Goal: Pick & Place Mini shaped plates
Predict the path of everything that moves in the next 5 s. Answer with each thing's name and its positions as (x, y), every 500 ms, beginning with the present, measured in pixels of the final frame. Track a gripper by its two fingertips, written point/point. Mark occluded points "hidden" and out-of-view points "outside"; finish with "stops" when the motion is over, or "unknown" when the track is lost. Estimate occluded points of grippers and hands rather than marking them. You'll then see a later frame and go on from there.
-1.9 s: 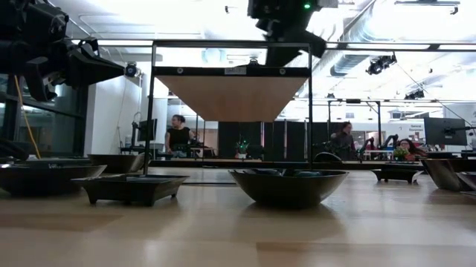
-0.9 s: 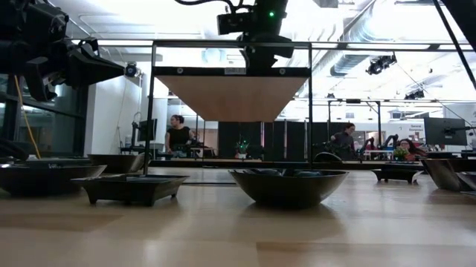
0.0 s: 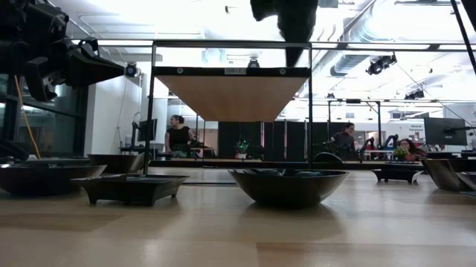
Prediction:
robot's right gripper: (291, 69)/(291, 70) (325, 81)/(327, 84) (398, 120)/(401, 122) (403, 156)/(405, 156) (403, 170)/(405, 169) (399, 169)/(401, 169) (397, 174)/(399, 175) (396, 174)/(397, 175) (395, 179)/(397, 180) stops

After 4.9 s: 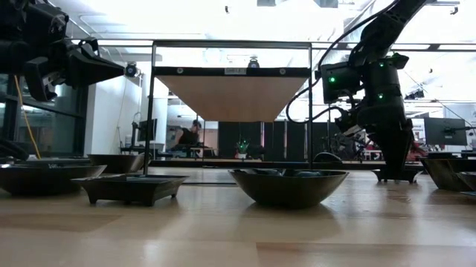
black square footed dish: (397, 175) (392, 155) (367, 119) (333, 79) (296, 64) (255, 61) hidden hidden hidden hidden hidden
robot's right gripper: (396, 180)/(396, 180) (392, 162)/(392, 163) (371, 120)/(371, 121) (335, 86)/(335, 86) (299, 54)/(299, 54) (260, 63)/(261, 64) (257, 76)/(258, 77) (254, 83)/(255, 84) (251, 84)/(254, 86) (248, 68)/(260, 78) (326, 66)/(338, 71)

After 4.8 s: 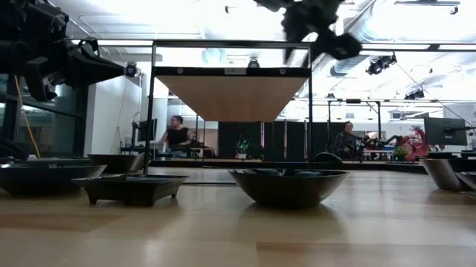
deep black angular dish: (457, 174) (457, 174) (457, 174) (457, 174) (457, 174) (457, 174) (461, 175) (441, 156) (395, 101) (342, 62) (297, 60)
robot's right gripper: (285, 64)/(297, 73) (378, 61)/(391, 63) (437, 93)/(454, 94) outside outside outside outside (474, 159)/(475, 159) (417, 99)/(417, 99) (355, 56)/(356, 56) (300, 50)/(301, 50)

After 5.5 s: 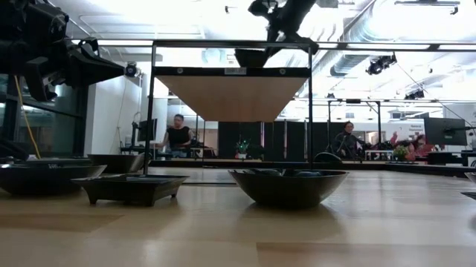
deep black angular dish: (252, 59) (242, 70) hidden hidden hidden hidden hidden hidden hidden hidden hidden
robot's right gripper: (262, 60)/(263, 60) (254, 72)/(254, 72) (251, 88)/(252, 88) (252, 91)/(254, 92) (251, 90)/(256, 93) (251, 82)/(260, 88) (274, 61)/(285, 67) (330, 56)/(339, 64) (390, 87)/(387, 100) (471, 136)/(448, 146) outside

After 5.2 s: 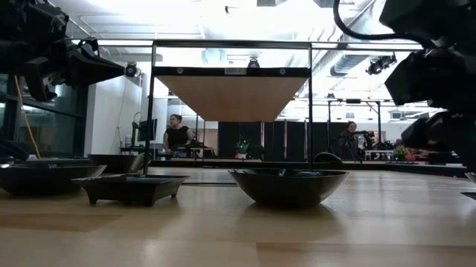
shallow black round dish: (475, 179) (475, 179) (475, 179) (475, 176) (475, 172) hidden (442, 75) (376, 12) (314, 28) (261, 46) (244, 71)
robot's right gripper: outside outside outside outside outside outside (443, 83)/(443, 83) (365, 32)/(365, 32) (302, 37)/(302, 37) (259, 51)/(259, 51) (248, 75)/(248, 75)

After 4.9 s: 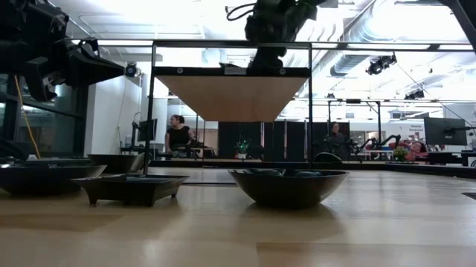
robot's right gripper: (248, 73)/(248, 73) (247, 81)/(247, 81) (251, 84)/(251, 84) (250, 84)/(250, 84) (249, 83)/(250, 83) (249, 82)/(250, 85) (253, 81)/(254, 85) (285, 59)/(284, 63) (343, 33)/(339, 39) (421, 59)/(416, 67) outside

